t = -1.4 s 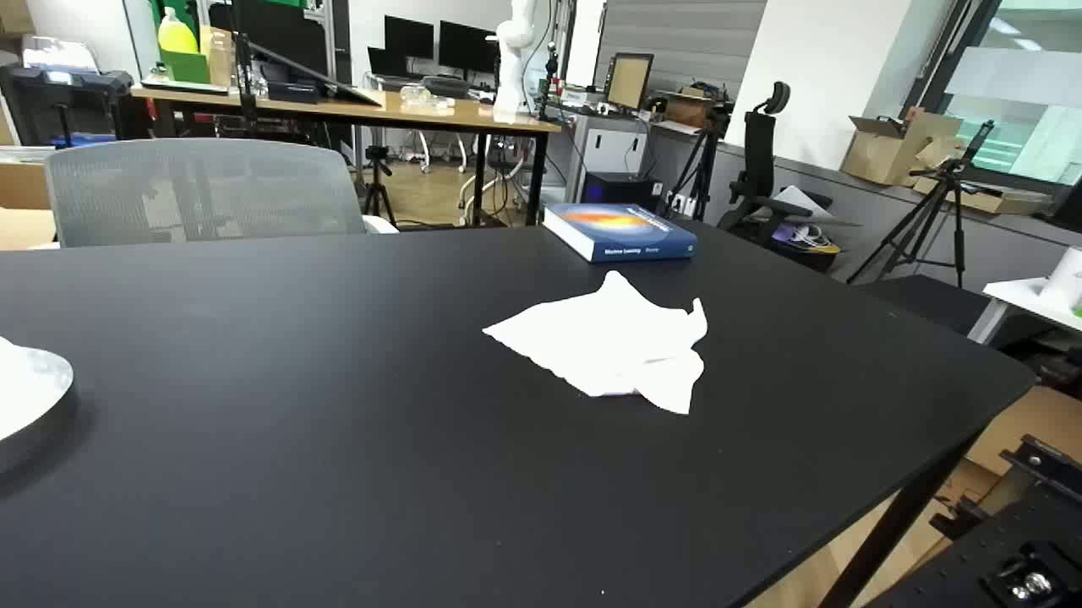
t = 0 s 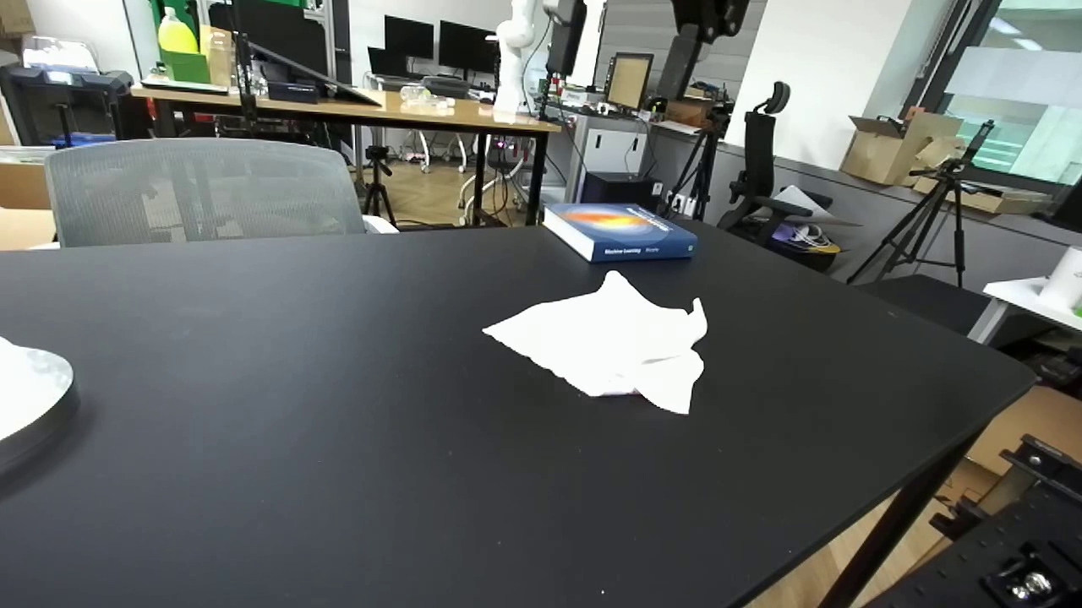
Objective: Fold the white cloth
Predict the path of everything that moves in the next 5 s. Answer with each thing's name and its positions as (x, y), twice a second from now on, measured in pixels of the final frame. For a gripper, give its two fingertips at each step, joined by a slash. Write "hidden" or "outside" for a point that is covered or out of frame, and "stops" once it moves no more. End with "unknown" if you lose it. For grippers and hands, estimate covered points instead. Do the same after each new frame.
gripper: (661, 90)/(562, 67) (672, 109)/(576, 92) (687, 184)/(603, 172) (675, 211)/(594, 202) (681, 261)/(605, 261) (643, 276)/(577, 281) (594, 290)/(529, 295) (560, 310)/(495, 317) (538, 333)/(499, 339) (519, 333)/(516, 334) (526, 334)/(511, 336)

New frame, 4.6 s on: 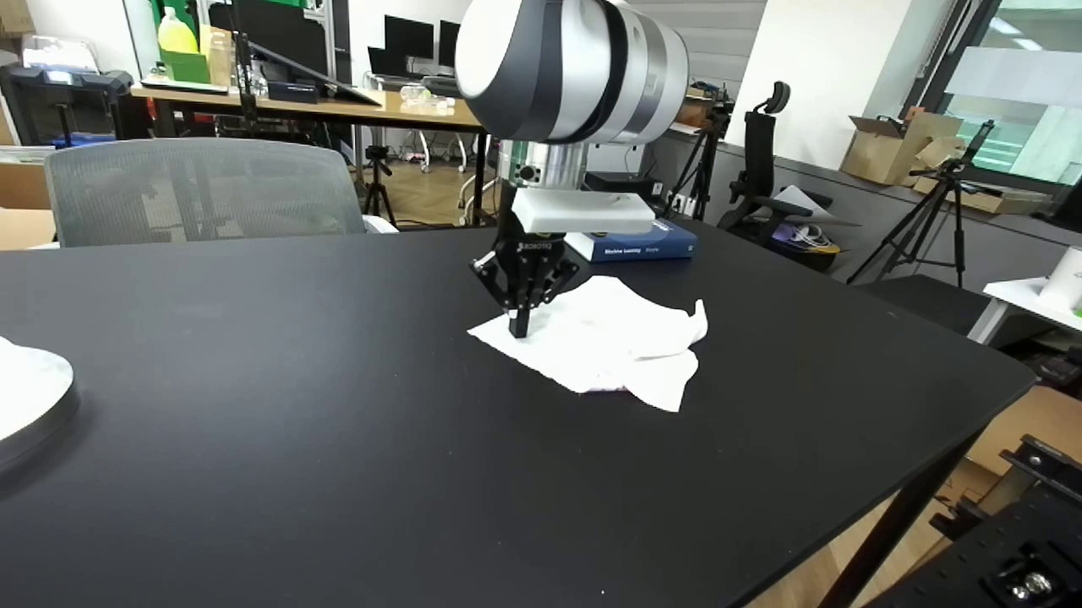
white cloth: (600, 339) (600, 339) (600, 339) (600, 339) (600, 340) (600, 341) (597, 341) (564, 338) (529, 336) (544, 340) (556, 343)
gripper: (518, 333)/(517, 333) (529, 335)/(508, 338) (538, 327)/(484, 337) (546, 327)/(481, 340) (553, 334)/(488, 347) (542, 343)/(505, 350) (524, 343)/(516, 345) (489, 308)/(480, 310) (477, 253)/(467, 254) (558, 275)/(548, 273) (614, 311)/(605, 308)

